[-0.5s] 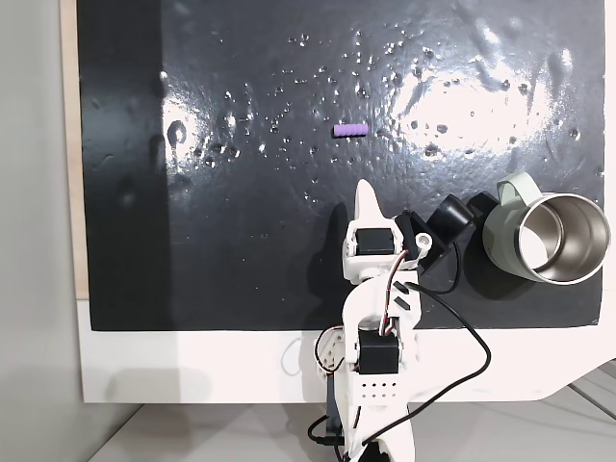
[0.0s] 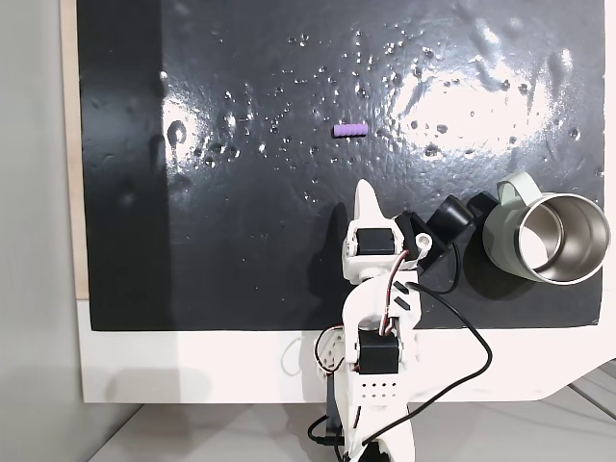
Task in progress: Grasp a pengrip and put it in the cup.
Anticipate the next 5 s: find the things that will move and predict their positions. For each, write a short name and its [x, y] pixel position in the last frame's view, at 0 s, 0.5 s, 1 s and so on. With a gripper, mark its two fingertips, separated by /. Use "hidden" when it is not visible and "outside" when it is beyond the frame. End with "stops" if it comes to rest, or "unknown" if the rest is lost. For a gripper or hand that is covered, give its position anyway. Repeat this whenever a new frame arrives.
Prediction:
gripper: [371, 186]/[371, 186] [353, 186]/[353, 186] [333, 150]/[333, 148] [332, 152]/[329, 118] [354, 150]/[355, 121] [354, 136]/[356, 109] [353, 137]/[355, 111] [353, 142]/[353, 140] [356, 110]/[356, 109] [375, 131]/[375, 130] [527, 188]/[528, 187]

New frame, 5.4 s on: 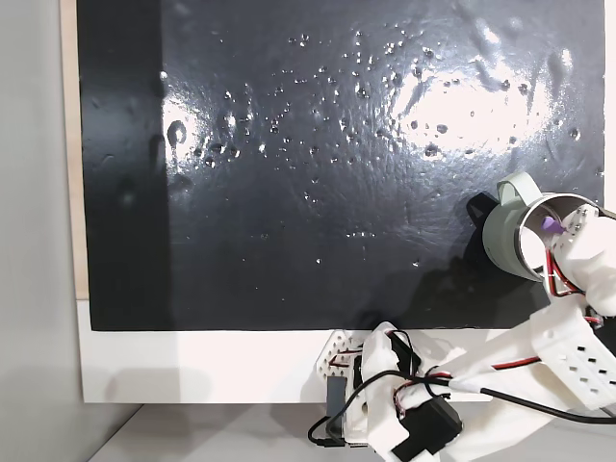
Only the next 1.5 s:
purple pen grip: [556, 227] [544, 230] [537, 234] [538, 237]
gripper: [574, 227]/[575, 226] [593, 251]/[594, 249] [592, 248]/outside [590, 247]/outside

